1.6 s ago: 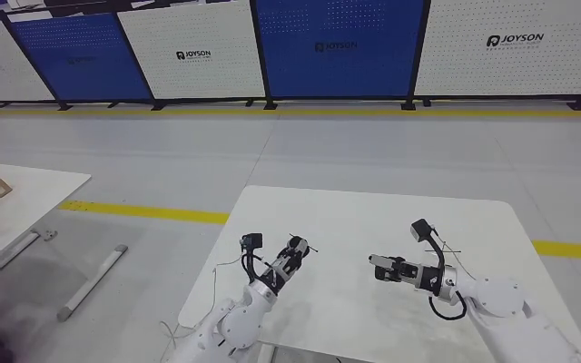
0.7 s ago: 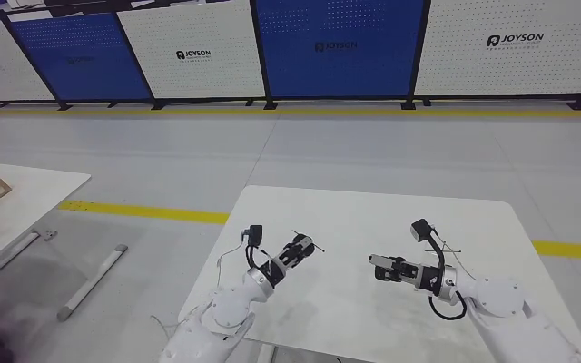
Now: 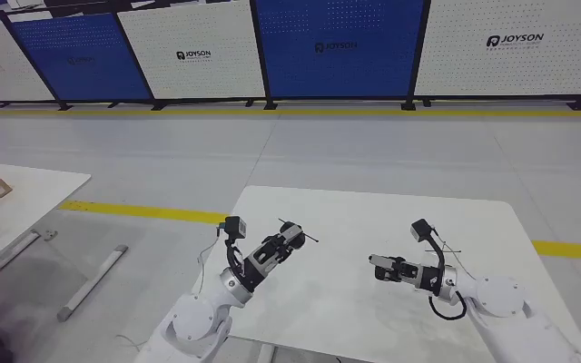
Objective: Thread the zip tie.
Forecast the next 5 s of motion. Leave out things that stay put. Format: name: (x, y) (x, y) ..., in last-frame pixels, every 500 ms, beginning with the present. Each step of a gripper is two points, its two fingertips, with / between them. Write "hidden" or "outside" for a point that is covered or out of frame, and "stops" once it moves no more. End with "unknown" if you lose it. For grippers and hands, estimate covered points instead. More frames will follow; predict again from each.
black zip tie: (298, 230) (303, 232) (308, 238) (312, 247) stops
left gripper: (300, 228)/(297, 231) (305, 230)/(303, 234) (310, 236)/(307, 240) (314, 245)/(311, 249) stops
right gripper: (369, 259)/(376, 273) (369, 259)/(376, 273) (369, 259)/(376, 273) (369, 259)/(376, 273) (375, 259)/(385, 271) (388, 259)/(407, 266) (408, 253)/(434, 265) (416, 244)/(452, 265) (419, 234)/(457, 263) (416, 234)/(456, 259) (412, 239)/(454, 258)

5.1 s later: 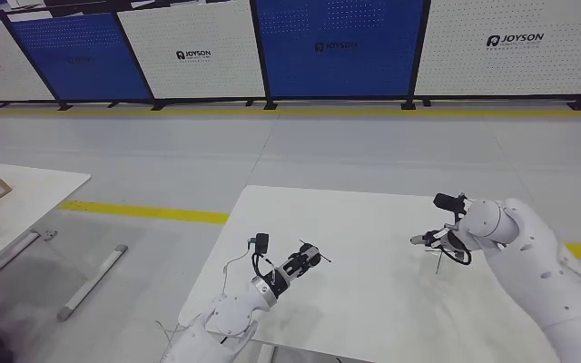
right gripper: (411, 240)/(453, 258) (420, 246)/(452, 261) (429, 251)/(451, 264) (433, 255)/(449, 266) (434, 257)/(448, 266) (437, 262)/(445, 267) (439, 264)/(442, 266) (438, 262)/(440, 264) (436, 260)/(439, 262) (437, 258)/(439, 260) (439, 251)/(441, 254)

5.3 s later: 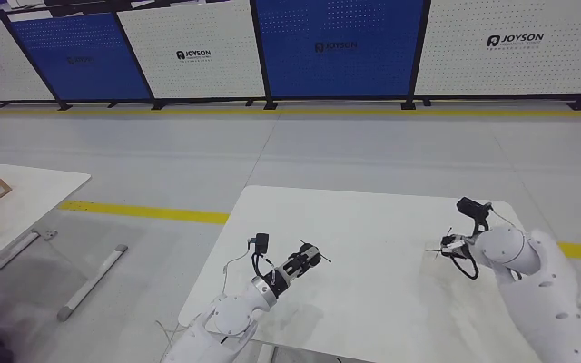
black zip tie: (315, 250) (315, 250) (315, 250) (315, 250) (315, 250) (315, 250) (315, 249) (331, 258) (338, 259) (333, 254) (332, 253)
black zip tie: (443, 243) (464, 250) (464, 250) (452, 252) (440, 254) (420, 260) (408, 265) (403, 267) stops
left gripper: (317, 249)/(313, 252) (317, 249)/(313, 252) (317, 249)/(313, 252) (317, 249)/(313, 252) (317, 249)/(313, 252) (317, 249)/(313, 252) (317, 247)/(313, 251) (333, 256)/(330, 259) (339, 257)/(336, 261) (335, 252)/(332, 256) (334, 251)/(330, 255)
right gripper: (442, 242)/(443, 246) (462, 249)/(461, 253) (462, 249)/(461, 253) (449, 252)/(449, 256) (437, 254)/(439, 257) (417, 261)/(420, 263) (405, 265)/(408, 268) (400, 267)/(404, 270) stops

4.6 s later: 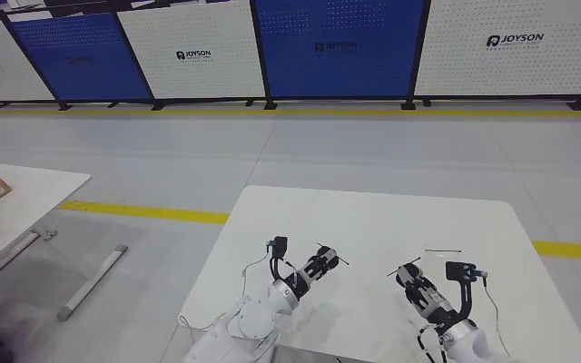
black zip tie: (403, 267) (401, 267) (399, 267) (396, 269) (387, 270) (379, 265) (376, 263) (379, 262) (376, 266) (376, 265) (375, 260)
right gripper: (400, 267)/(404, 270) (398, 267)/(402, 270) (396, 267)/(399, 270) (392, 269)/(396, 272) (383, 270)/(387, 273) (376, 265)/(380, 268) (374, 263)/(377, 265) (376, 262)/(379, 265) (373, 266)/(377, 269) (373, 265)/(376, 268) (371, 260)/(375, 263)

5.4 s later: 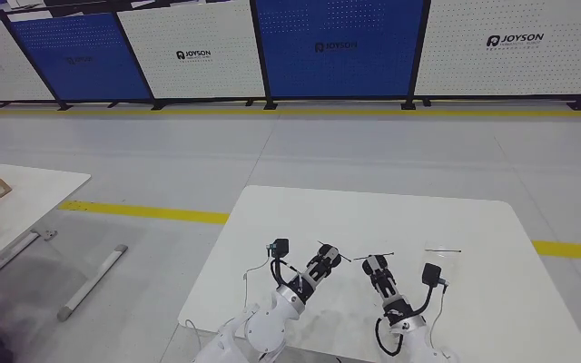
black zip tie: (374, 256) (372, 257) (378, 257) (377, 257) (374, 256) (367, 254) (366, 252) (363, 252) (361, 252) stops
right gripper: (370, 256)/(373, 259) (369, 257)/(372, 260) (375, 257)/(378, 260) (375, 257)/(377, 260) (371, 256)/(374, 259) (365, 254)/(367, 256) (363, 252)/(366, 255) (361, 252)/(363, 255) (358, 252)/(361, 255) stops

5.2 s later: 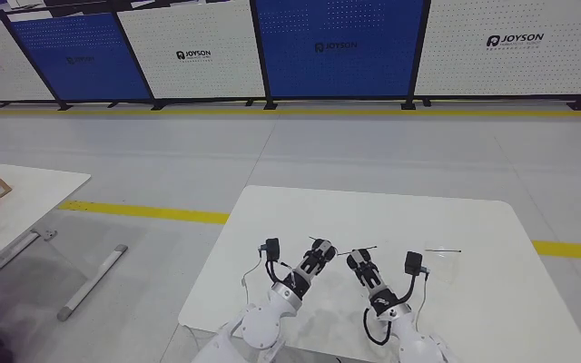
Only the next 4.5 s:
black zip tie: (325, 243) (326, 243) (328, 245) (328, 248) (326, 250) (325, 253) stops
left gripper: (328, 241)/(325, 245) (328, 241)/(326, 245) (330, 243)/(327, 247) (332, 244)/(328, 248) (334, 245)/(329, 250) (337, 250)/(332, 253) stops

